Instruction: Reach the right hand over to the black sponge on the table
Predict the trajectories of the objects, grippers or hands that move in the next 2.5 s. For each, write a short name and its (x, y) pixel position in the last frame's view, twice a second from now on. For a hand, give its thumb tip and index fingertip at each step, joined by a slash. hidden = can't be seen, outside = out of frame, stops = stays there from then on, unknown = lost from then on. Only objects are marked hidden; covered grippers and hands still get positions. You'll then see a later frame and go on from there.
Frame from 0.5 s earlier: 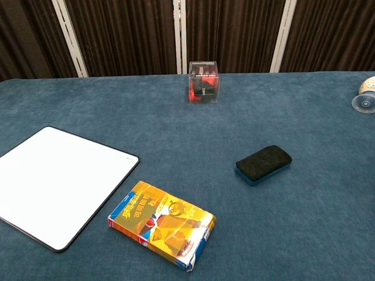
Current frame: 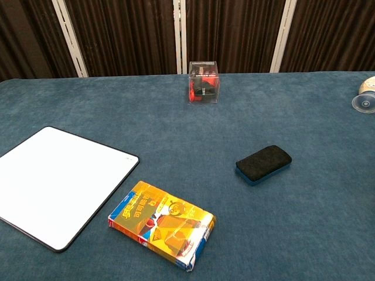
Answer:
right robot hand: outside outside (347, 159)/(310, 143) (321, 171)/(286, 153) (305, 182)/(271, 159) (301, 184)/(268, 162)

